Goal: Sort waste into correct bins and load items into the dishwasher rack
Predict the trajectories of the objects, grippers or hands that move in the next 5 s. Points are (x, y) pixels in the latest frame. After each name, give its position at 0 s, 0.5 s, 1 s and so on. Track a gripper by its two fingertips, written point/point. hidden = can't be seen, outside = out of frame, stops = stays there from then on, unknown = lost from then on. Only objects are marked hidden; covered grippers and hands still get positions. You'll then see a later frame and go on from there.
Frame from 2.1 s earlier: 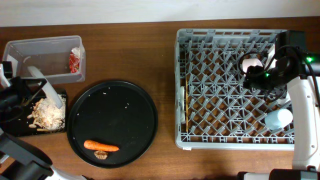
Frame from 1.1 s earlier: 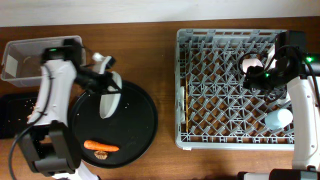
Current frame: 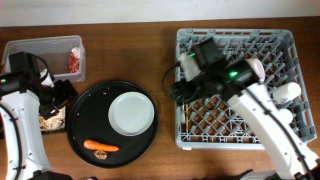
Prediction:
pale grey plate: (131, 114) (131, 114) (131, 113) (152, 93) (198, 50) (210, 53) hidden hidden (202, 62) stops
orange carrot: (101, 147) (101, 147) (101, 147) (101, 147) (101, 147) (101, 147) (101, 147) (101, 147) (101, 147) (102, 140) (102, 127)
brown food scrap: (101, 155) (101, 155) (101, 155) (101, 155) (101, 155) (101, 155) (101, 155) (101, 155) (101, 155) (100, 151) (100, 142)
round black tray: (112, 124) (112, 124) (112, 124) (112, 124) (112, 124) (112, 124) (112, 124) (112, 124) (112, 124) (115, 121) (120, 115)
robot's left gripper: (61, 110)/(80, 96) (56, 112)/(76, 97) (56, 112)/(76, 97) (56, 112)/(76, 96) (56, 112)/(76, 96) (56, 112)/(76, 96) (55, 111)/(76, 95) (55, 111)/(76, 95) (81, 130)/(102, 115) (95, 150)/(113, 134) (102, 135)/(107, 130)
robot's right gripper: (170, 96)/(190, 88) (132, 130)/(151, 129) (139, 122)/(152, 123) (149, 120)/(150, 120) (209, 57)/(209, 57) (243, 54)/(243, 54) (223, 63)/(223, 63) (197, 77)/(223, 77) (246, 73)/(276, 79) stops

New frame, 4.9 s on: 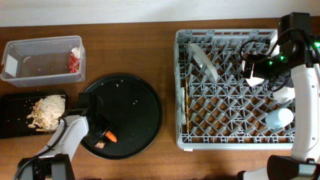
orange carrot: (104, 131) (95, 114) (35, 116) (40, 129) stops
brown food scrap: (99, 144) (101, 138) (101, 138) (101, 138) (101, 138) (101, 138) (100, 133) (100, 127) (74, 102) hidden (39, 120)
robot's left gripper: (99, 140)/(109, 130) (96, 115)/(99, 112) (33, 118)/(35, 112) (39, 132)/(45, 118) (51, 116)/(65, 98) (94, 143)/(112, 130) (98, 141)/(108, 134) (101, 135)/(104, 133) (57, 103)/(59, 100) (39, 122)/(43, 115) (42, 100)/(53, 86)

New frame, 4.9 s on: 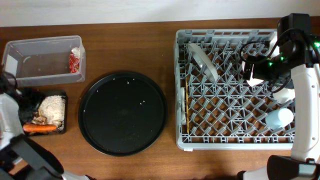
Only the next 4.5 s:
robot's left gripper: (36, 117)/(46, 102) (105, 111)/(130, 111) (77, 116)/(108, 116) (73, 128)/(104, 128) (73, 128)/(104, 128) (73, 128)/(104, 128) (73, 128)/(104, 128) (80, 112)/(108, 111) (84, 114)/(111, 114) (84, 114)/(111, 114)
robot's right gripper: (244, 75)/(274, 81) (224, 82)/(249, 84) (232, 102)/(260, 102) (230, 121)/(258, 121) (228, 109)/(256, 104) (225, 109)/(252, 107) stops

